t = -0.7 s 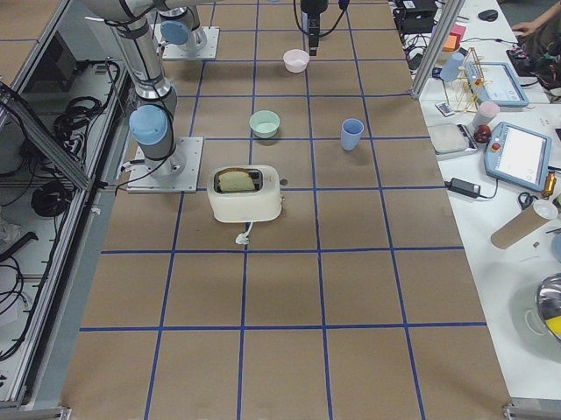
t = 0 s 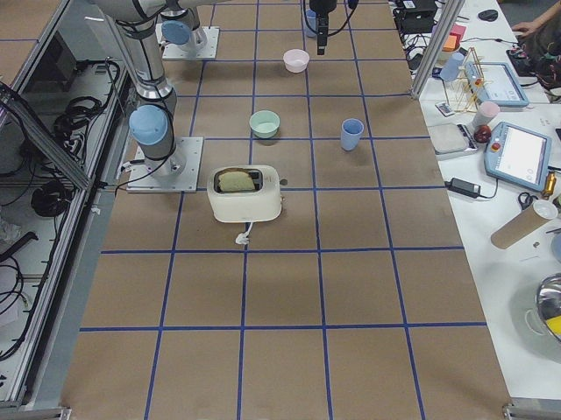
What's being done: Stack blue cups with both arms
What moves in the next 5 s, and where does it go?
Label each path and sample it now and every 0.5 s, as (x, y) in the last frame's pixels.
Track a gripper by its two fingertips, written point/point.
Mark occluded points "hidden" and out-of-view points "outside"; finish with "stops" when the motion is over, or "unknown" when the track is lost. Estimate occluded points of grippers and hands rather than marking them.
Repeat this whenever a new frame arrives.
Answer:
blue cup: (311, 24) (311, 24) (311, 24) (311, 24) (312, 20) (313, 23) (313, 43) (311, 60) (307, 74) (305, 84) (305, 84)
left gripper: outside outside outside (313, 17)/(313, 13) (314, 13)/(314, 11) (315, 17)/(315, 14) (315, 37)/(315, 34) (314, 52)/(314, 49) (311, 65)/(311, 62) (309, 74)/(309, 70) outside
right gripper: (321, 54)/(321, 47) (322, 53)/(321, 46) (322, 53)/(322, 46) (322, 53)/(322, 46) (321, 53)/(321, 46) (321, 53)/(321, 46) (321, 53)/(321, 46) (322, 54)/(322, 47) (323, 55)/(323, 48) (331, 66)/(331, 59) (348, 94)/(348, 86)

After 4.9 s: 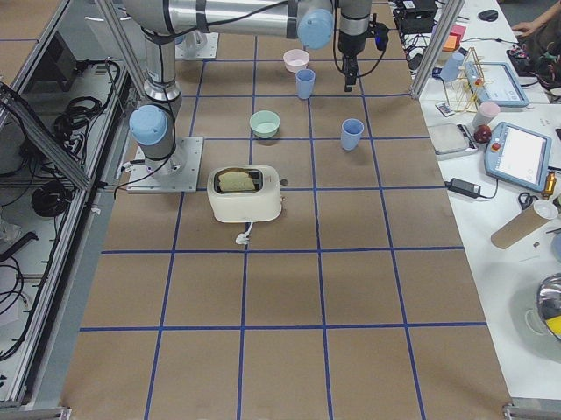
blue cup: (352, 134) (352, 134) (352, 134) (352, 134) (352, 134) (352, 122) (334, 78) (315, 57) (309, 56) (307, 61) (306, 65)
right gripper: (348, 91)/(348, 83) (350, 111)/(350, 102) (352, 130)/(352, 121) (354, 147)/(354, 137) (352, 141)/(352, 137) (353, 128)/(353, 123) (335, 82)/(335, 78) (314, 60)/(315, 57) (308, 59)/(309, 55) (307, 63)/(307, 60) (306, 68)/(306, 64)

